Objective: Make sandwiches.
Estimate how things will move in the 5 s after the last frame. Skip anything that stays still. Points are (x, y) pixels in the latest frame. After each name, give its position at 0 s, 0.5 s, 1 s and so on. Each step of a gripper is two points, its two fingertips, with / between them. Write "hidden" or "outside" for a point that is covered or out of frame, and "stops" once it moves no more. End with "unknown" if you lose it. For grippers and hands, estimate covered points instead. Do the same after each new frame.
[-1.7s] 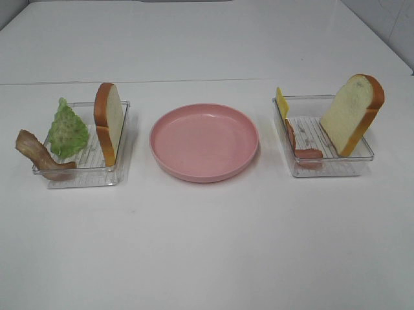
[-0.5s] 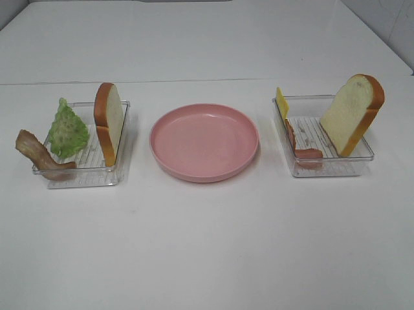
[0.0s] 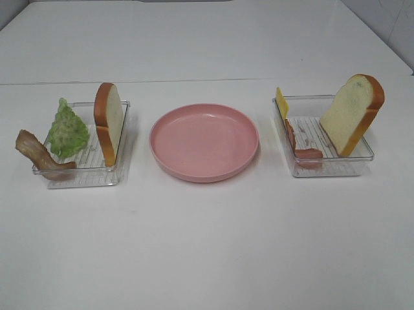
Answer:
white bread slice: (109, 124) (109, 124) (109, 124) (109, 124) (109, 124) (109, 124) (108, 124) (105, 120) (104, 90) (161, 76) (201, 106)
left gripper: outside outside outside outside (27, 84)/(87, 79) (58, 100)/(109, 98) (86, 113)/(125, 114) (92, 105)/(109, 109) (89, 72)/(105, 75) (141, 64)/(156, 62) (182, 97)/(195, 92)

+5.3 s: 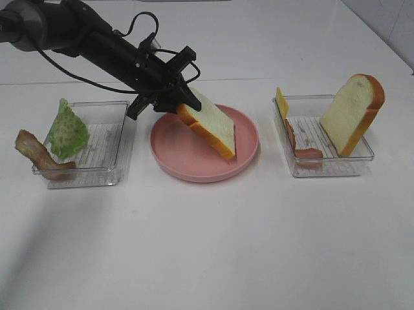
white bread slice: (207, 123) (217, 129) (210, 134) (204, 139) stops
green lettuce leaf: (68, 130) (68, 130) (68, 130) (68, 130) (68, 130) (68, 130) (68, 130) (68, 130) (68, 131) (71, 117) (111, 69)
left gripper: (189, 115)/(201, 110) (197, 123)/(210, 118) (179, 132)/(215, 116) (146, 110)/(189, 98) (83, 74)/(137, 72) (31, 78)/(88, 83) (27, 99)/(77, 101) (37, 119)/(76, 121) (53, 122)/(63, 124) (60, 107)/(65, 109) (100, 63)/(106, 63)

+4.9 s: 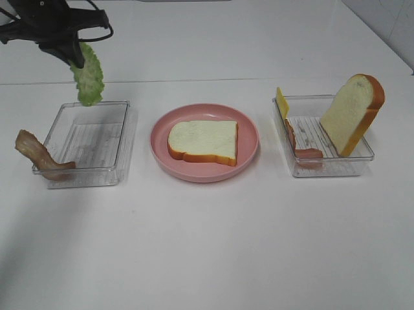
green lettuce leaf: (87, 74) (176, 56) (228, 108) (221, 126) (214, 132) (211, 134) stops
left gripper: (76, 67)/(82, 67) (166, 53)/(172, 50) (222, 103)/(227, 100) (211, 121)/(217, 119) (181, 112)/(207, 105) (118, 90)/(159, 79) (49, 76)/(97, 71) (8, 95)/(51, 96) (0, 122)/(39, 124) (2, 147)/(48, 148) (28, 152)/(42, 154)

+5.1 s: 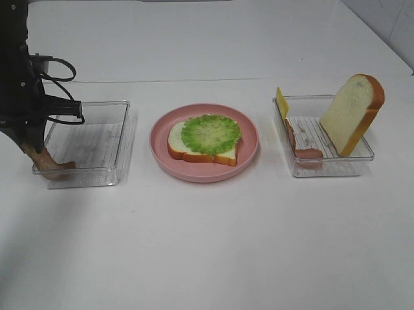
brown bacon strip: (44, 159) (55, 147) (137, 65) (204, 102) (215, 124) (205, 133) (202, 136) stops
left gripper: (32, 152)/(39, 153) (44, 137)/(50, 139) (129, 54)/(134, 52) (199, 91)/(204, 89) (206, 118)/(211, 116) (169, 113)/(193, 110) (121, 87)/(163, 87) (52, 36)/(96, 39) (0, 3)/(16, 8) outside outside

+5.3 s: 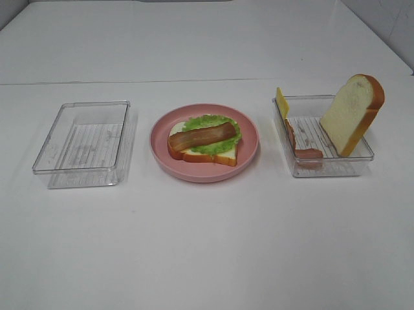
reddish bacon strip: (299, 147) (299, 147) (299, 147) (299, 147) (293, 138) (280, 123) (268, 108) (246, 104) (219, 107) (192, 111) (188, 120)
right gripper: outside (371, 84)/(375, 96) (335, 101)/(350, 109) (295, 120)/(324, 122) (275, 118)/(304, 119) (271, 99)/(290, 102) (267, 81)/(277, 84) (251, 78)/(256, 82) (226, 87)/(231, 91) (202, 96)/(206, 99) (198, 100)/(212, 107)

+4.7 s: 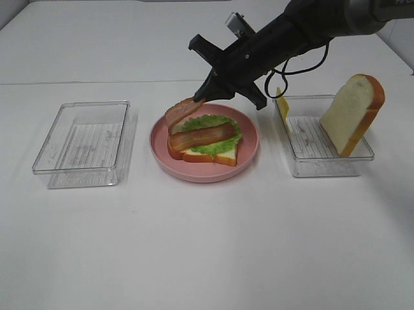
reddish bacon strip: (182, 112) (191, 124) (201, 137) stops
yellow cheese slice: (282, 107) (282, 107) (282, 107) (282, 107) (282, 107) (282, 107) (282, 107) (281, 87) (226, 80) (186, 112) (191, 127)
right gripper: (193, 99)/(197, 102) (200, 101)/(219, 109) (206, 103)/(241, 117) (249, 83)/(286, 85) (269, 87)/(304, 88) (271, 106)/(296, 108) (276, 113)/(287, 113) (278, 87)/(282, 88) (224, 75)/(228, 77) (183, 104)/(187, 106) (189, 117)/(208, 121)

